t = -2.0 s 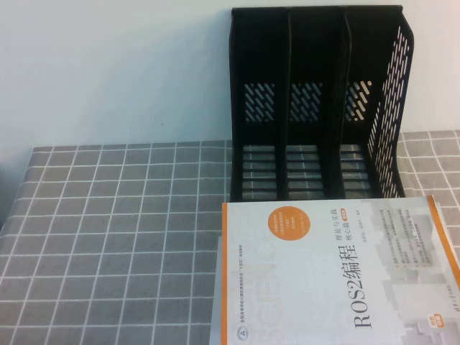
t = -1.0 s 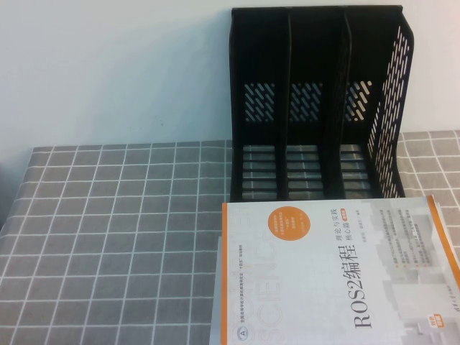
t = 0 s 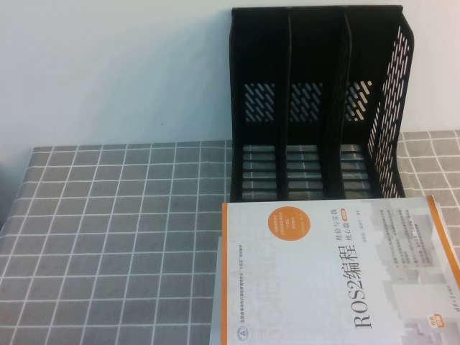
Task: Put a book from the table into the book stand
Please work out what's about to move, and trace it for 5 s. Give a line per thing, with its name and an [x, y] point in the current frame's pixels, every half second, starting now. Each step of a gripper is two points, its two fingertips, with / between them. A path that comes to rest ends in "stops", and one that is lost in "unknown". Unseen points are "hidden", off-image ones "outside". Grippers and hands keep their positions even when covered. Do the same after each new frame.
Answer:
white and orange ROS2 book: [339, 275] [339, 275] [339, 275] [339, 275] [339, 275] [339, 275] [339, 275] [339, 275] [339, 275] [328, 272] [325, 271]
left gripper: outside outside outside outside outside outside [37, 298]/[42, 308] [82, 300]/[86, 310] [134, 296]/[137, 308] [146, 297]/[150, 310] [147, 306]/[150, 319]
right gripper: outside outside outside outside outside outside outside outside outside [455, 276]/[457, 286] [457, 261]/[458, 271]

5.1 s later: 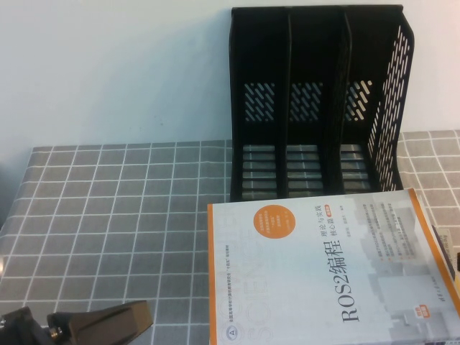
white and orange ROS2 book: [325, 271] [325, 271] [317, 271] [317, 271] [304, 272] [292, 272] [287, 272] stops
left gripper: [147, 308]/[149, 321] [132, 288]/[134, 301] [123, 256]/[127, 268] [125, 254]/[130, 266] [126, 242]/[132, 255] [149, 233]/[153, 245] [188, 230]/[188, 239] [178, 211]/[161, 235] [174, 224]/[153, 254] [187, 234]/[167, 267] [204, 242]/[186, 265]
right gripper: [458, 257]/[459, 267] [453, 262]/[454, 273] [438, 271]/[438, 282] [443, 251]/[445, 263] [422, 263]/[425, 275] [413, 261]/[415, 272] [413, 251]/[414, 261] [410, 252]/[410, 262] [407, 254]/[408, 265] stops

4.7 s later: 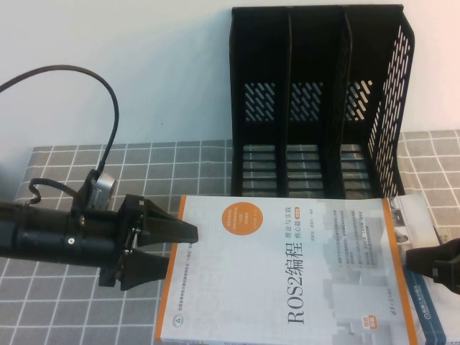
white and orange ROS2 book: [286, 272] [289, 270] [288, 262] [284, 223] [291, 94] [257, 13] [223, 38] [212, 74] [254, 58] [300, 7] [240, 39]
black plastic book stand: [318, 105] [318, 105] [318, 105] [318, 105] [318, 105] [318, 105] [318, 105] [319, 105] [328, 104] [343, 103] [343, 103]
left gripper: [195, 234]/[175, 268] [209, 248]/[194, 263] [214, 243]/[200, 252] [214, 199]/[200, 208] [213, 58]/[200, 70] outside outside [185, 18]/[165, 25] [203, 37]/[184, 45] outside outside
right gripper: [408, 254]/[408, 265] [408, 254]/[408, 266] [405, 244]/[407, 256] outside outside outside outside outside outside outside outside

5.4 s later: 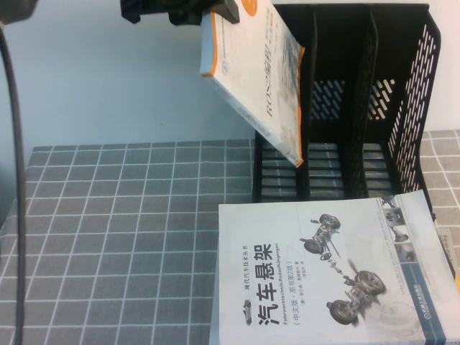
white and orange ROS2 book: [255, 73] [258, 104] [257, 113] [266, 109] [271, 108] stops
left gripper: [236, 19]/[218, 25] [246, 65]/[227, 66] [251, 89]/[231, 88] [245, 68]/[221, 72] [223, 12]/[211, 14] outside [293, 99]/[277, 128] outside outside outside outside

